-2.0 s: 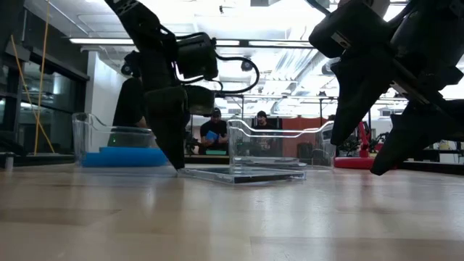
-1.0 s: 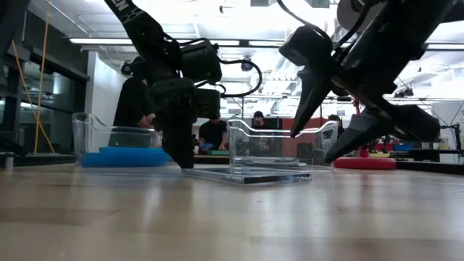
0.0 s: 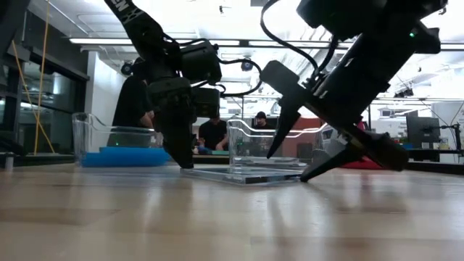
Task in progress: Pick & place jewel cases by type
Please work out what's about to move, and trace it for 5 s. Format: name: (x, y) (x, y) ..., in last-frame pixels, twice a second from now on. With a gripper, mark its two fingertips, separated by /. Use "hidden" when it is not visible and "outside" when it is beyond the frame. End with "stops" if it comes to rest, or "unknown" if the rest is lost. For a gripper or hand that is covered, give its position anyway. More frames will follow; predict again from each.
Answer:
clear jewel case: (245, 175) (239, 174) (236, 170) (243, 154) (250, 138) (258, 135) (261, 137) (261, 137) (260, 136) (257, 136) (254, 99)
robot's left gripper: (189, 165)/(187, 154) (190, 164)/(188, 150) (188, 164)/(185, 149) (189, 163)/(187, 148) (199, 162)/(196, 146) (207, 166)/(205, 149) (207, 167)/(205, 150) (209, 168)/(207, 152) (210, 168)/(207, 152) (204, 139)/(202, 130) (197, 64)/(197, 56)
robot's right gripper: (269, 172)/(299, 192) (259, 167)/(286, 187) (258, 147)/(283, 166) (253, 139)/(278, 159) (235, 94)/(256, 119) (237, 107)/(260, 131) (248, 120)/(262, 134) (251, 125)/(263, 136) (256, 129)/(262, 135) (259, 132)/(260, 133) (252, 96)/(252, 96)

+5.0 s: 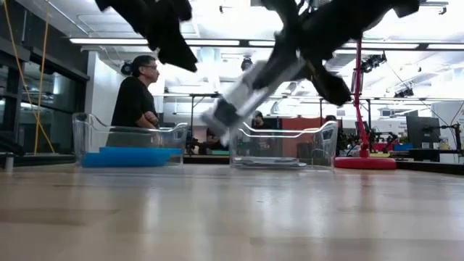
clear jewel case: (254, 99) (243, 1) hidden (260, 11) (264, 34) (265, 40) (256, 11) hidden hidden hidden (262, 74)
robot's left gripper: (197, 64)/(197, 56) (181, 34)/(180, 26) (180, 32)/(179, 24) (176, 36)/(174, 30) (168, 20)/(165, 15) (155, 10)/(152, 4) (150, 4)/outside stops
robot's right gripper: (252, 96)/(252, 96) outside outside outside (266, 35)/(266, 35) (267, 40)/(267, 40) (258, 1)/(258, 1) outside outside outside (264, 63)/(264, 63)

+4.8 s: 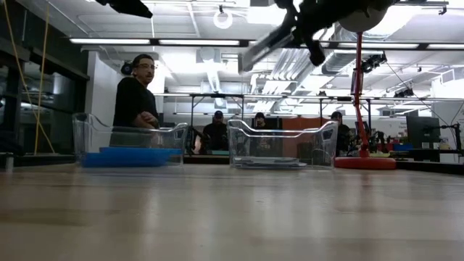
clear jewel case: (267, 48) (255, 114) (261, 131) (260, 132) (258, 134) (255, 136) (256, 138) (257, 140) (254, 138) (250, 135) (258, 156)
robot's right gripper: (265, 39)/(265, 39) (256, 104)/(256, 104) (262, 124)/(262, 124) (266, 130)/(266, 130) (268, 134)/(268, 134) (263, 140)/(263, 140) (261, 139)/(267, 144) (257, 136)/(271, 147) (253, 131)/(266, 143) (252, 121)/(266, 131) (266, 115)/(280, 121)

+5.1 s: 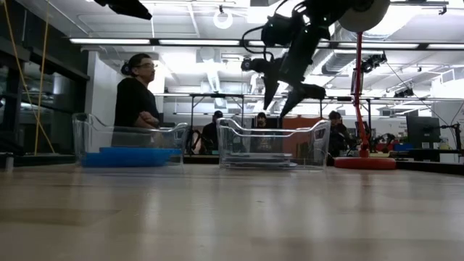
robot's left gripper: (148, 8)/(145, 2) (147, 10)/(143, 4) outside outside outside outside outside outside outside outside (117, 16)/(117, 16)
robot's right gripper: (266, 112)/(280, 118) (245, 73)/(257, 81) outside/(243, 11) outside outside outside outside outside outside outside (374, 2)/(374, 2)

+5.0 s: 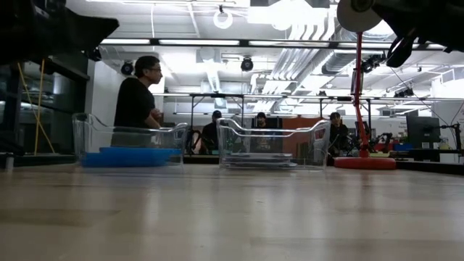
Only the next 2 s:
robot's left gripper: (117, 16)/(117, 16) (115, 12)/(115, 12) (120, 25)/(120, 25) (119, 68)/(119, 68) (119, 71)/(119, 71)
robot's right gripper: (374, 2)/(374, 2) (371, 7)/(371, 7) (365, 21)/(365, 21) (364, 31)/(364, 31) (364, 37)/(364, 37)

